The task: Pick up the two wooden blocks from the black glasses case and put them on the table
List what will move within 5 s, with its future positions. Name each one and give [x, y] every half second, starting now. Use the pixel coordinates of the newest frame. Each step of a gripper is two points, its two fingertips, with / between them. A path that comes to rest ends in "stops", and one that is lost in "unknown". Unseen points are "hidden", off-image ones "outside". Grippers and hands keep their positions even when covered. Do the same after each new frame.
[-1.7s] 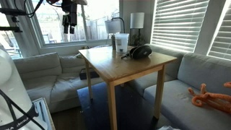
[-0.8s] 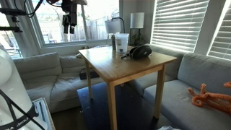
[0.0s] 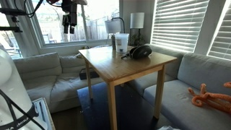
gripper: [72, 34]/[67, 34] [85, 28]/[80, 30] [109, 22]/[102, 24] [126, 28]/[118, 29] [129, 29]/[120, 30] [134, 33]/[126, 33] [140, 41]/[134, 40] [141, 46]/[137, 46] [141, 50]/[138, 49] [142, 51]/[138, 50] [143, 53]/[138, 52]

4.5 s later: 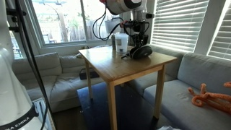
wooden block: hidden hidden hidden hidden [139, 44] [130, 42] [116, 44] [106, 45] [103, 47] [98, 49] [100, 49]
wooden block: hidden hidden hidden hidden [140, 44] [131, 42] [118, 44] [109, 45] [105, 47] [100, 49] [102, 49]
gripper: [142, 51]/[138, 50] [143, 53]/[138, 52] [143, 54]/[140, 53] [143, 53]/[140, 52] [140, 44]/[137, 44] [131, 41]/[128, 41] [118, 42]/[115, 42] [107, 44]/[103, 44] [107, 45]/[103, 45] [99, 49]/[95, 49] [104, 48]/[100, 48]

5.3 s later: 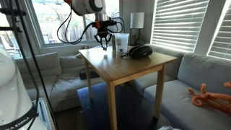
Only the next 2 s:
gripper: [107, 47]/[103, 48] [107, 47]/[104, 47] [108, 47]/[103, 48] [107, 44]/[97, 44] [104, 37]/[94, 37]

